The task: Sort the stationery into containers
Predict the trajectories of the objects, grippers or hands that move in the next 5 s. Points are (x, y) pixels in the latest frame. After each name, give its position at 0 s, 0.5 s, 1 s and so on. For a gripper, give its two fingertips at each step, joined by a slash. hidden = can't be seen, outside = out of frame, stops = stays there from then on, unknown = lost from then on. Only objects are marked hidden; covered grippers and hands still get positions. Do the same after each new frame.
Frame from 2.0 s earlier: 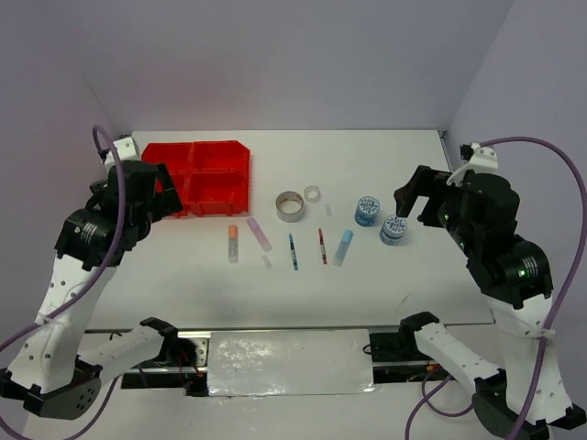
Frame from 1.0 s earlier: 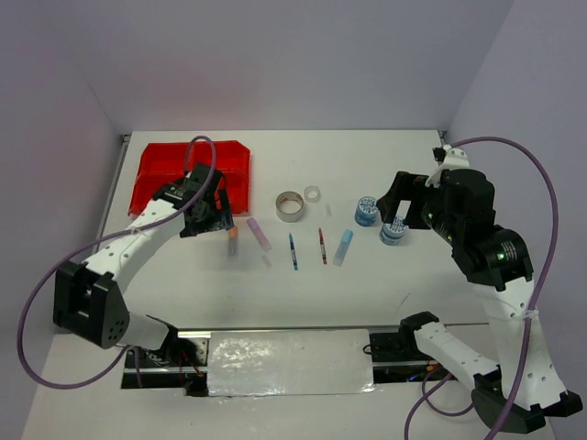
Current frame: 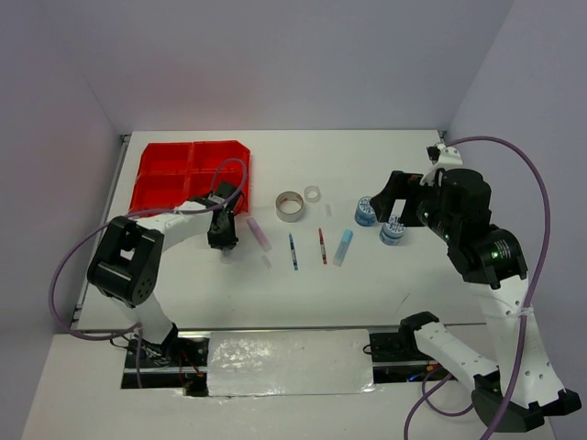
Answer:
orange highlighter: (226, 239) (214, 213) (165, 151) (169, 137) hidden hidden (162, 171) stops
pink highlighter: (260, 234) (260, 234) (260, 234) (260, 234) (260, 234) (260, 234) (260, 234) (260, 234) (260, 234) (261, 218) (262, 196)
robot's left gripper: (224, 248)/(231, 247) (218, 199)/(225, 197) (163, 154)/(167, 148) (167, 140)/(170, 134) (165, 160)/(172, 146) (157, 131)/(173, 108) (241, 196)/(268, 182) (239, 222)/(266, 213) (241, 234)/(263, 226) (255, 232)/(263, 229) (264, 211)/(271, 208)
robot's right gripper: (373, 199)/(407, 200) (373, 198)/(407, 199) (365, 201)/(397, 200) (360, 201)/(391, 200) (356, 191)/(388, 191) (354, 188)/(385, 188) (354, 193)/(385, 194) (354, 213)/(383, 214) stops

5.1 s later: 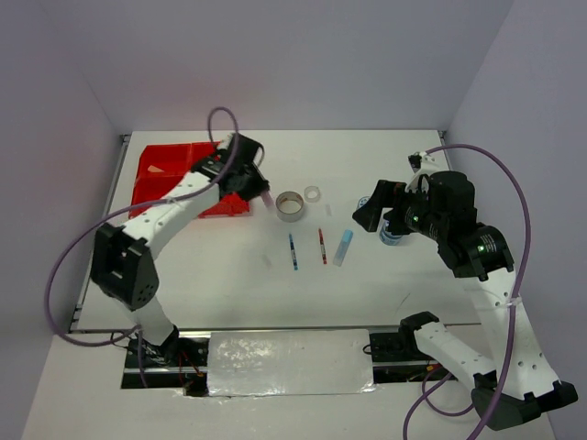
pink highlighter: (262, 191) (157, 150) (164, 149) (171, 169) hidden (171, 169) stops
blue highlighter: (343, 247) (343, 247) (343, 247) (343, 247) (343, 247) (343, 247) (343, 247) (343, 248) (347, 252) (334, 220) (324, 212)
robot's left gripper: (258, 192)/(265, 188) (150, 150)/(153, 143) (157, 145)/(159, 138) (155, 162)/(164, 138) (236, 130)/(267, 121) (277, 192)/(308, 193) (250, 192)/(283, 192) (243, 198)/(275, 197) (246, 198)/(277, 197) (300, 208)/(319, 200) (308, 206)/(324, 198)
robot's right gripper: (355, 214)/(384, 214) (351, 209)/(380, 210) (347, 207)/(375, 209) (346, 205)/(375, 208) (360, 209)/(392, 221) (364, 234)/(389, 244) (341, 244)/(363, 251) (339, 246)/(356, 250) (345, 253)/(352, 254) (329, 221)/(336, 221) (318, 218)/(324, 217)

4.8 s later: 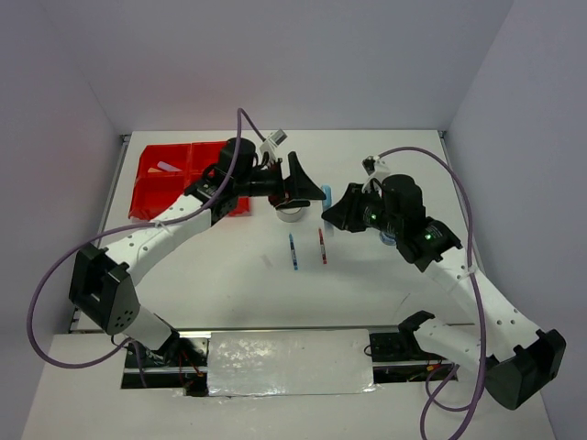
blue highlighter: (327, 210) (316, 215) (193, 169) (158, 151) hidden hidden hidden hidden hidden hidden (168, 160)
blue pen: (293, 251) (293, 251) (293, 251) (293, 251) (293, 251) (293, 251) (293, 251) (293, 251) (294, 251) (300, 246) (311, 233)
robot's left gripper: (309, 203)/(324, 195) (315, 201)/(318, 200) (192, 155)/(195, 151) (145, 150)/(146, 145) (146, 160)/(150, 134) (151, 123)/(168, 100) (200, 203)/(229, 191) (182, 219)/(213, 207) (181, 221)/(214, 211) (189, 222)/(220, 212) (235, 252)/(263, 239)
robot's right gripper: (323, 215)/(329, 214) (312, 219)/(318, 218) (328, 203)/(354, 205) (326, 216)/(351, 218) (325, 214)/(351, 216) (325, 217)/(355, 218) (309, 234)/(340, 232) (294, 252)/(310, 249) (289, 254)/(301, 251) (297, 255)/(297, 255) (316, 236)/(316, 236)

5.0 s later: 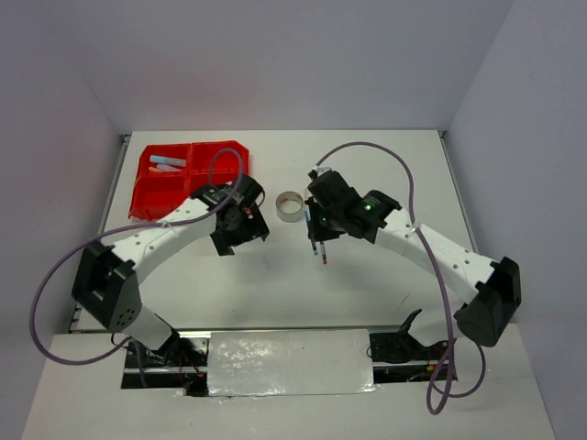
blue pen: (311, 233) (319, 241) (327, 250) (326, 252) (315, 259) (298, 250) (291, 245) (290, 241) (288, 237) stops
clear pen cap: (267, 262) (267, 262) (267, 262) (267, 263) (268, 248) (271, 210) (275, 200) stops
robot's left gripper: (233, 251)/(261, 238) (257, 263)/(281, 251) (259, 267)/(276, 258) (262, 264)/(267, 262) (270, 244)/(270, 244) (272, 206)/(272, 206) (277, 201)/(277, 201) stops
robot's right gripper: (313, 235)/(313, 235) (332, 250)/(332, 250) (330, 252)/(330, 252) (328, 255)/(328, 255) (317, 265)/(317, 265) (299, 253)/(299, 253) (292, 248)/(292, 248) (290, 243)/(290, 243) (289, 239)/(289, 239) (288, 235)/(288, 235) (288, 234)/(288, 234)

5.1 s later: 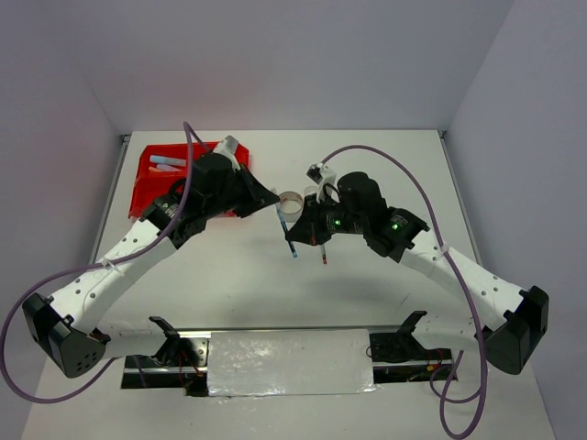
blue pen: (287, 233) (288, 235) (287, 228) (288, 223) (287, 223) (287, 224) (286, 224) (285, 224) (283, 221) (283, 217) (282, 211)
clear pen cap: (275, 197) (271, 190) (271, 191) (273, 192) (271, 190) (270, 187) stops
robot's right gripper: (288, 235)/(288, 235) (289, 237)/(289, 237) (288, 229)/(288, 229) (289, 226)/(289, 226) (288, 226)/(288, 226) (288, 228)/(288, 228) (287, 228)/(287, 228) (286, 227)/(286, 227) (284, 225)/(284, 225) (285, 220)/(285, 220) (283, 214)/(283, 214)

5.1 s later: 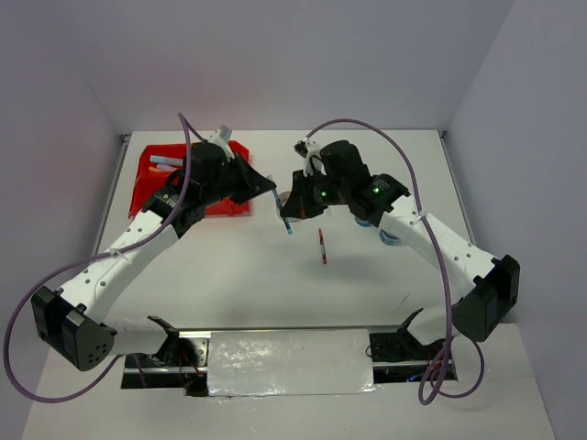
blue pen: (282, 210) (282, 206) (281, 202) (283, 199) (288, 194) (291, 191) stops
clear pen cap: (272, 184) (274, 180) (275, 174) (277, 171) (281, 162) (285, 159) stops
robot's left gripper: (274, 186)/(274, 186) (275, 182)/(277, 181) (277, 181)/(282, 179) (279, 183)/(282, 181) (290, 172)/(292, 173) (280, 167)/(297, 170) (283, 156)/(299, 162) (285, 155)/(299, 159) (287, 153)/(297, 157) (290, 154)/(294, 155) (292, 158)/(294, 159)
robot's right gripper: (283, 212)/(283, 212) (282, 208)/(282, 208) (279, 202)/(279, 202) (275, 202)/(279, 200) (270, 199)/(271, 198) (274, 198)/(275, 197) stops

